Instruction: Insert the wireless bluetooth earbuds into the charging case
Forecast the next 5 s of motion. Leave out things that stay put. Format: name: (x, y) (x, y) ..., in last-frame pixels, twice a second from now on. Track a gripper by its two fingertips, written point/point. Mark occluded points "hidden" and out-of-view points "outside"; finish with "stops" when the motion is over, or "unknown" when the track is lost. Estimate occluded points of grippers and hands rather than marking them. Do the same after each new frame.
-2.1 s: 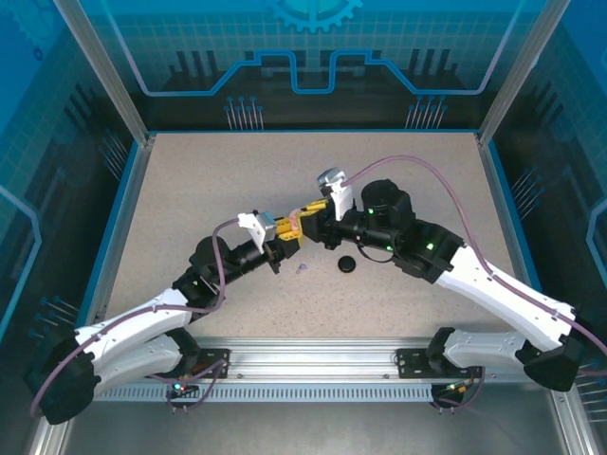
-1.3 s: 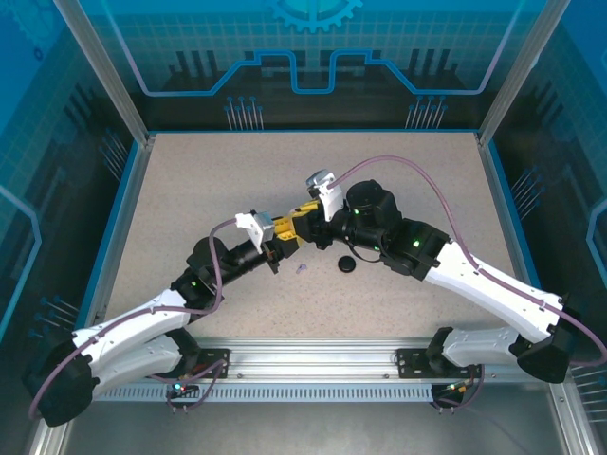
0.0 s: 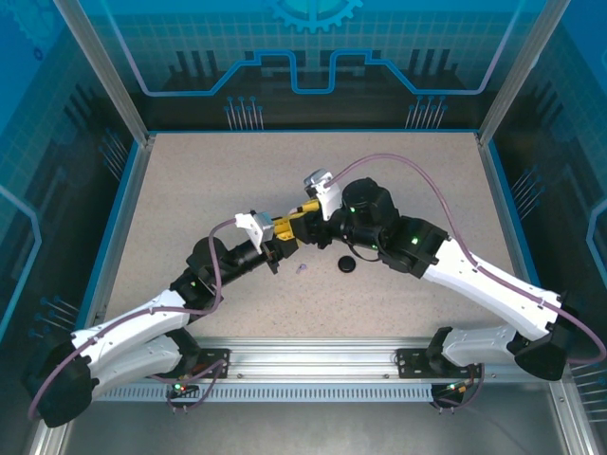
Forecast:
pink charging case: (296, 219) (300, 222) (302, 225) (303, 225) (303, 224) (303, 224) (304, 224) (305, 226) (306, 227) hidden hidden
robot's left gripper: (299, 224)/(303, 229) (300, 225)/(303, 230) (302, 231)/(305, 236) (302, 230)/(306, 236) (303, 229)/(306, 235) (304, 229)/(307, 235) (305, 229)/(308, 235) (306, 230)/(309, 236) (306, 230)/(310, 236) (316, 223)/(320, 227) (322, 234)/(326, 235)
robot's right gripper: (290, 219)/(300, 211) (304, 212)/(322, 197) (324, 215)/(344, 204) (319, 224)/(341, 209) (316, 225)/(336, 212) (303, 230)/(318, 219) (297, 226)/(307, 213) (300, 228)/(309, 215) (309, 229)/(322, 215) (363, 216)/(392, 209) (382, 224)/(410, 229)

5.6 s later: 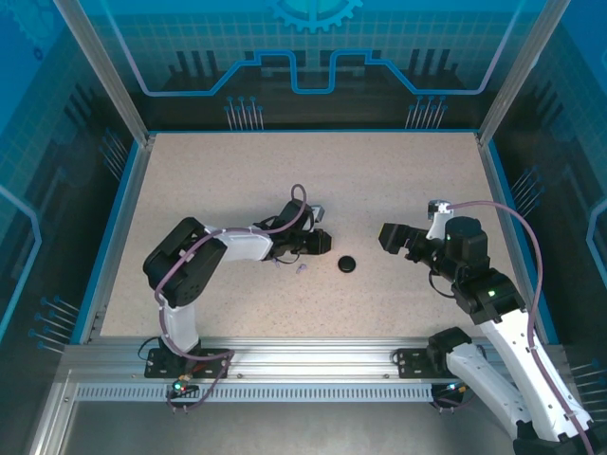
purple charging case: hidden hidden hidden (264, 236) (264, 236) (264, 236) (264, 236) (264, 236) (263, 237) (266, 227) (283, 216)
robot's left gripper: (325, 245)/(329, 245) (321, 244)/(330, 244) (306, 230)/(320, 231) (252, 210)/(273, 211) (213, 214)/(240, 214) (206, 220)/(234, 220) (199, 222)/(229, 222) (198, 223)/(229, 223) (198, 223)/(229, 223) (199, 221)/(230, 220) (227, 219)/(251, 217)
robot's right gripper: (384, 227)/(413, 232) (383, 227)/(412, 233) (373, 228)/(400, 234) (340, 225)/(370, 219) (300, 234)/(313, 204) (279, 236)/(279, 205) (266, 248)/(262, 221) (267, 248)/(264, 228) (267, 248)/(264, 233) (268, 241)/(268, 229) (288, 224)/(290, 209)

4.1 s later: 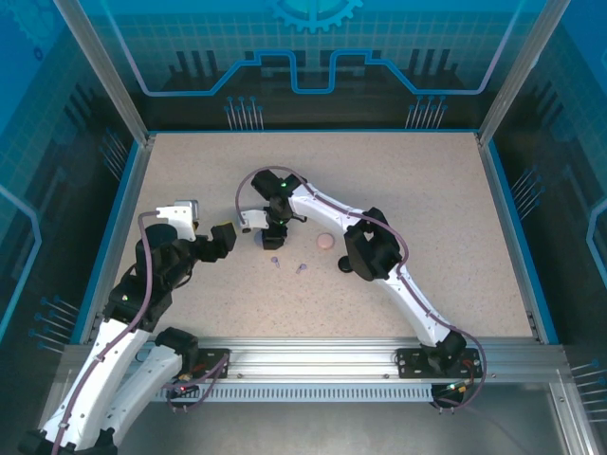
purple charging case: (263, 237) (267, 225) (287, 218) (294, 222) (292, 223) (289, 224) (294, 224) (299, 225) stops
robot's left gripper: (198, 223)/(229, 223) (200, 221)/(231, 219) (237, 220)/(259, 219) (268, 217)/(280, 215) (276, 219)/(285, 217) (285, 225)/(291, 224) (289, 226)/(292, 225) (291, 220)/(293, 222) (305, 228)/(307, 234) stops
robot's right gripper: (266, 247)/(264, 234) (270, 233)/(271, 220) (294, 227)/(296, 212) (294, 232)/(297, 215) (290, 232)/(292, 215) (288, 230)/(291, 213) (288, 231)/(291, 211) (298, 237)/(310, 196) (316, 230)/(337, 197) (310, 233)/(329, 202) (308, 228)/(329, 198)

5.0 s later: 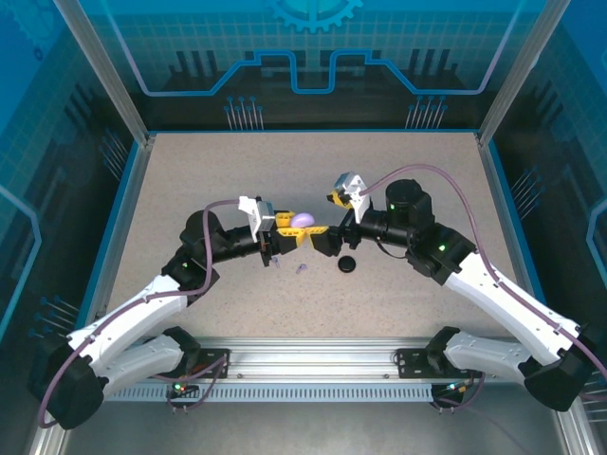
purple charging case: (303, 223) (301, 223) (300, 223) (299, 224) (298, 225) (298, 224) (297, 223) (296, 222) (298, 222) (291, 227) (284, 233)
robot's left gripper: (305, 223)/(307, 230) (304, 223)/(306, 230) (304, 223)/(306, 230) (303, 224)/(305, 231) (302, 225)/(304, 231) (301, 226)/(303, 232) (301, 225)/(303, 232) (302, 226)/(304, 233) (302, 226)/(304, 233) (297, 235)/(300, 242) (291, 235)/(293, 243)
robot's right gripper: (308, 229)/(329, 199) (307, 222)/(329, 191) (306, 216)/(328, 186) (304, 209)/(326, 180) (310, 215)/(330, 183) (303, 228)/(319, 196) (303, 224)/(319, 191) (302, 210)/(321, 179) (311, 219)/(326, 184) (328, 220)/(351, 194) (317, 238)/(339, 234)

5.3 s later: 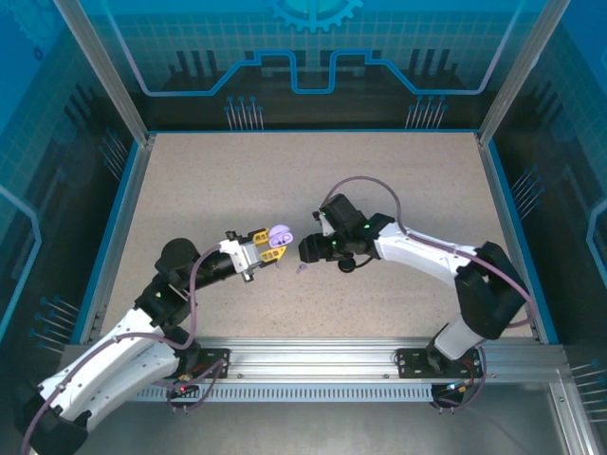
robot's right gripper: (304, 254)/(323, 252) (288, 262)/(308, 258) (296, 270)/(315, 264) (302, 272)/(319, 266) (294, 267)/(310, 261) (294, 274)/(308, 268) (295, 274)/(305, 270) (294, 267)/(305, 262) (296, 269)/(306, 265) (299, 269)/(305, 266) (310, 262)/(316, 260)

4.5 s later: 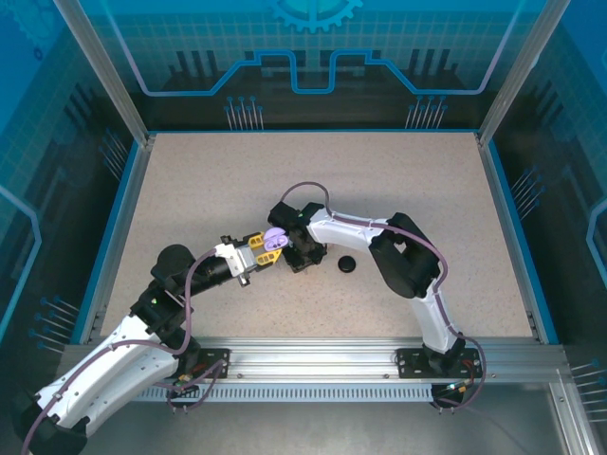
purple charging case: (275, 239) (282, 234) (291, 227) (306, 227) (313, 226) (314, 227) (314, 227) (313, 227) (312, 225) (307, 221) (285, 206)
robot's left gripper: (277, 240)/(280, 248) (280, 238)/(284, 245) (291, 230)/(295, 236) (307, 231)/(310, 237) (314, 228)/(318, 234) (315, 229)/(319, 234) (315, 229)/(319, 234) (314, 229)/(319, 234) (314, 228)/(318, 234) (313, 227)/(317, 233) (280, 206)/(285, 212)
robot's right gripper: (299, 269)/(305, 266) (310, 262)/(316, 260) (330, 229)/(336, 229) (334, 219)/(340, 219) (325, 214)/(331, 215) (318, 215)/(325, 216) (317, 217)/(324, 217) (316, 218)/(323, 218) (313, 221)/(322, 222) (331, 220)/(354, 217) (333, 245)/(352, 243)

